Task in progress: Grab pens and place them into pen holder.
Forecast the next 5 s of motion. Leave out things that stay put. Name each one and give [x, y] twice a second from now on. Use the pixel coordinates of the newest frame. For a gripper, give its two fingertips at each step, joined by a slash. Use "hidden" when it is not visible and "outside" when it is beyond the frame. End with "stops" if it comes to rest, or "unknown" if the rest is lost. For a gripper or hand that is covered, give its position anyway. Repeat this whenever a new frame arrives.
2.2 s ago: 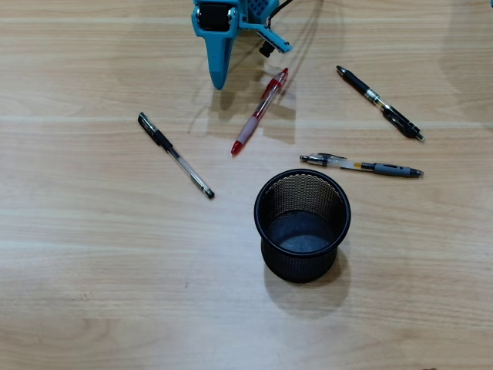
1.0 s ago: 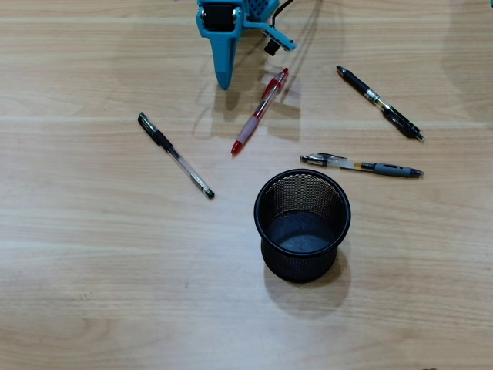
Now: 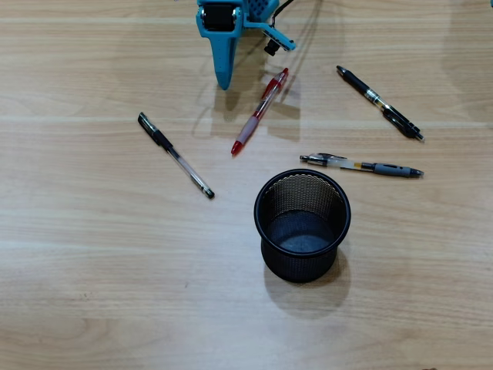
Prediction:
clear pen with black cap: [176, 155] [176, 155] [176, 155] [176, 155] [176, 155] [176, 155] [176, 155] [176, 154] [177, 144] [167, 104] [210, 57]
gripper: [225, 94]/[225, 94] [223, 83]/[223, 83] [217, 73]/[217, 73] [206, 55]/[206, 55] [176, 84]/[176, 84] [175, 117]/[161, 129] [183, 136]/[166, 149] [187, 149]/[172, 160] [187, 147]/[184, 149] [171, 104]/[167, 105] [202, 57]/[198, 58]

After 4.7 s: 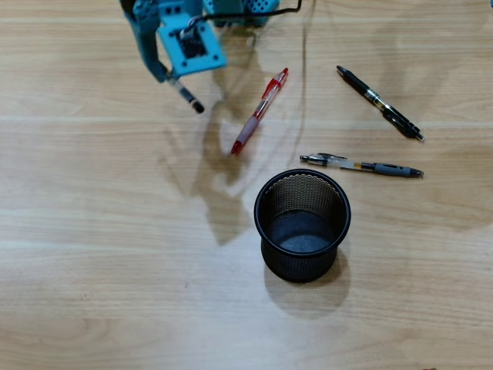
clear pen with black cap: [168, 77] [237, 44] [324, 56] [318, 138] [312, 219] [311, 247] [312, 240] [314, 233] stops
gripper: [176, 81]/[172, 82] [237, 62]/[232, 62] [326, 87]/[320, 88] [342, 171]/[336, 172] [326, 188]/[310, 191] [322, 175]/[321, 175] [288, 104]/[287, 104] [277, 56]/[276, 56] [275, 54]/[274, 54] [272, 65]/[256, 66] [275, 101]/[253, 103]

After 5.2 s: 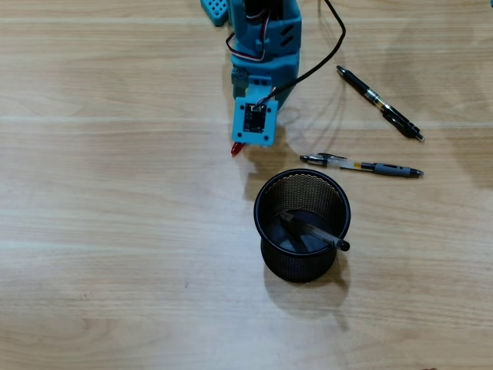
clear pen with black cap: [314, 230] [314, 230] [314, 230] [314, 230] [314, 230] [314, 230] [314, 230] [314, 230] [318, 225] [323, 218] [322, 219]
red pen: [260, 112] [260, 112] [264, 114] [264, 115] [253, 106] [242, 23] [268, 51] [287, 150] [297, 186] [307, 202] [309, 206]
gripper: [275, 109]/[254, 111] [272, 122]/[252, 123] [272, 124]/[264, 124] [267, 124]/[263, 124] [256, 124]/[250, 124] [249, 43]/[241, 43] [275, 42]/[266, 41] [293, 168]/[286, 169] [300, 185]/[289, 186] [310, 184]/[294, 186] [328, 152]/[328, 152]

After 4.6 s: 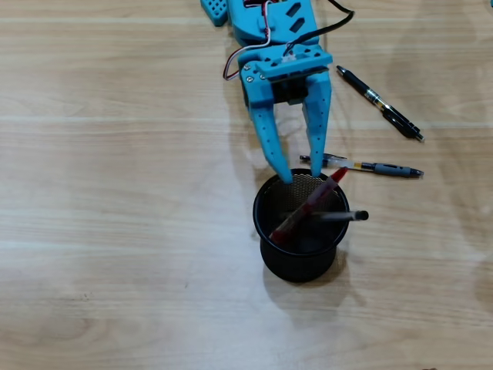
pen with gray grip: [362, 166] [362, 166] [362, 166] [362, 166] [362, 165] [363, 162] [363, 160] [369, 143] [376, 123] [381, 79] [389, 70]
gripper: [314, 182]/[300, 184] [333, 139]/[333, 139] [359, 108]/[359, 109] [370, 116]/[370, 116] [379, 135]/[381, 145] [370, 144]/[372, 161] [364, 146]/[364, 158] [364, 146]/[364, 150] [379, 137]/[379, 141] [361, 86]/[358, 88] [387, 85]/[382, 85]

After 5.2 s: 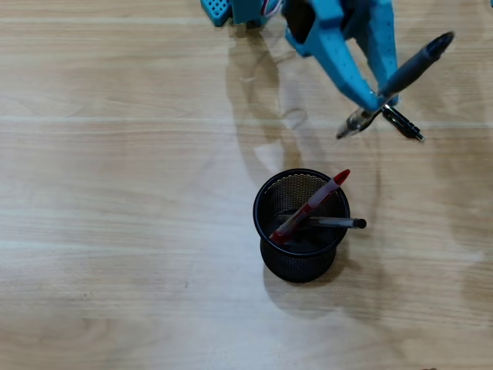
pen with gray grip: [395, 86] [320, 139] [296, 227] [297, 240] stops
gripper: [388, 112]/[382, 112] [325, 162]/[318, 163] [310, 173]/[298, 173] [324, 154]/[319, 154] [347, 71]/[347, 71] [353, 32]/[353, 32] [401, 38]/[401, 39] [416, 45]/[413, 51] [395, 56]/[381, 73] [374, 75]/[362, 90] [384, 88]/[371, 104]

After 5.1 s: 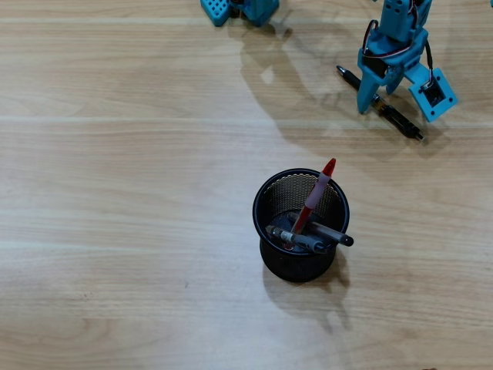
black retractable pen: [381, 103] [387, 97] [391, 94] [368, 72] [344, 49] [326, 71] [310, 122] [304, 153] [304, 172] [305, 190] [305, 190]
gripper: [386, 89]/[373, 105] [386, 90]/[382, 94] [392, 86]/[389, 89] [396, 84]/[392, 87] [339, 71]/[333, 72] [316, 110]/[308, 110] [308, 156]/[301, 157] [309, 160]/[290, 160] [308, 137]/[300, 136] [287, 70]/[285, 69] [251, 63]/[250, 62]

